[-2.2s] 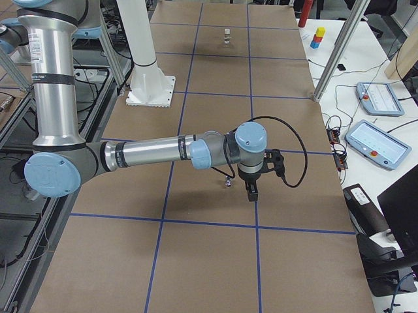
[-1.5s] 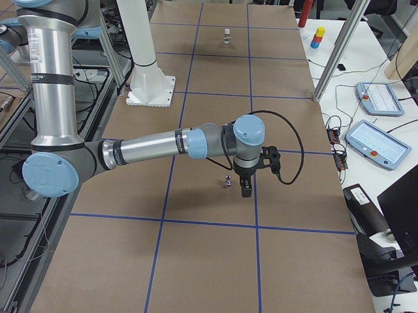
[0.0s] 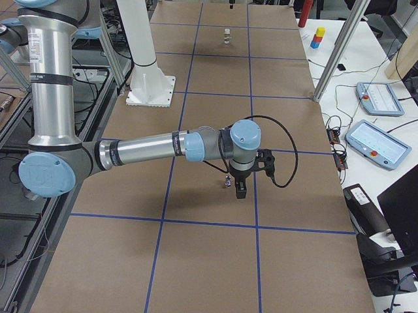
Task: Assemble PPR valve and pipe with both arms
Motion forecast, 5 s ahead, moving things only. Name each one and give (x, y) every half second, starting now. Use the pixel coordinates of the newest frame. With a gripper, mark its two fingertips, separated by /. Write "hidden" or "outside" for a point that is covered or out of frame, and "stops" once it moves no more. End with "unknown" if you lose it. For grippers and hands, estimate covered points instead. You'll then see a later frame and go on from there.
white PPR valve: (227, 36) (227, 36) (227, 36) (227, 36) (227, 36) (228, 36) (229, 37) (233, 46) (239, 63) (245, 80) (244, 85)
robot's left gripper: (232, 8)/(230, 13) (227, 23)/(225, 28) (226, 28)/(224, 34) (227, 28)/(225, 35) (228, 30)/(226, 36) (227, 33)/(226, 35) (227, 32)/(226, 34) (230, 42)/(230, 45) (236, 62)/(236, 65) (247, 78)/(247, 81) (245, 81)/(245, 85)
robot's right gripper: (236, 173)/(239, 194) (237, 171)/(240, 192) (236, 170)/(240, 191) (236, 169)/(240, 190) (236, 168)/(240, 189) (235, 167)/(240, 188) (237, 166)/(242, 186) (237, 165)/(243, 186) stops

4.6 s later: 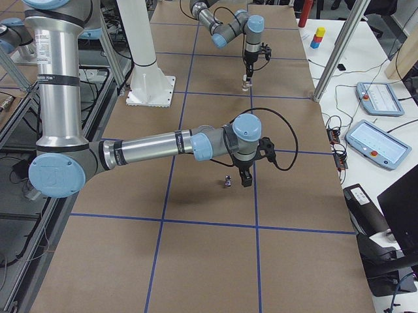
white PPR valve: (246, 83) (244, 85) (243, 87) (242, 88) stops
robot's left gripper: (247, 79)/(247, 82) (245, 82)/(245, 85) (244, 83)/(244, 86) (242, 84)/(242, 87) (242, 84)/(242, 88) (241, 84)/(241, 88) (241, 84)/(241, 89) (242, 81)/(242, 89) (237, 61)/(237, 69) (233, 46)/(232, 53) (233, 45)/(232, 51)
robot's right gripper: (238, 163)/(244, 183) (238, 163)/(245, 183) (238, 163)/(244, 183) (238, 163)/(244, 183) (238, 162)/(244, 182) (238, 163)/(244, 182) (238, 163)/(244, 183) (237, 164)/(243, 184) (234, 164)/(240, 183) (230, 166)/(236, 183) (230, 170)/(235, 187)

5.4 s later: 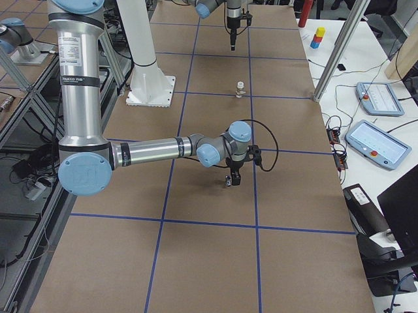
small chrome pipe fitting: (228, 181) (228, 181) (228, 181) (228, 179) (229, 177) (232, 169) (249, 131) (249, 109) (245, 92) (242, 78) (241, 78)
robot's left gripper: (233, 45)/(232, 52) (233, 45)/(232, 52) (233, 45)/(232, 52) (233, 45)/(232, 52) (233, 45)/(232, 51) (233, 44)/(232, 51) (234, 40)/(232, 47) (236, 35)/(234, 42) (238, 32)/(234, 39) stops
robot's right gripper: (230, 168)/(234, 184) (230, 168)/(233, 183) (230, 169)/(233, 184) (229, 170)/(232, 184) (228, 175)/(229, 183) (231, 166)/(232, 171) (250, 127)/(250, 132) (252, 88)/(251, 92) (247, 73)/(246, 76) (244, 74)/(242, 77) (243, 75)/(241, 79)

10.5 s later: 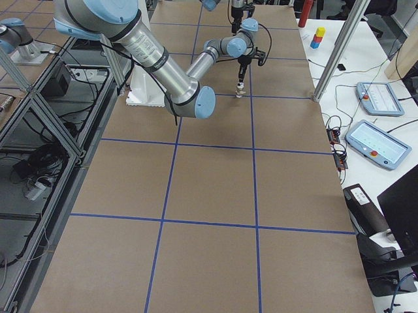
robot's left gripper: (237, 32)/(233, 39) (237, 32)/(234, 39) (237, 32)/(233, 39) (237, 31)/(234, 38) (237, 27)/(233, 34) (236, 15)/(232, 22) (238, 4)/(234, 10) outside/(234, 5) stops
robot's right gripper: (242, 78)/(241, 82) (242, 78)/(241, 82) (243, 73)/(241, 82) (243, 72)/(240, 83) (241, 94)/(239, 107) (241, 133)/(243, 149) (236, 160)/(238, 178) (237, 173)/(239, 193) (236, 175)/(238, 195) (237, 173)/(239, 193) (239, 169)/(242, 189)

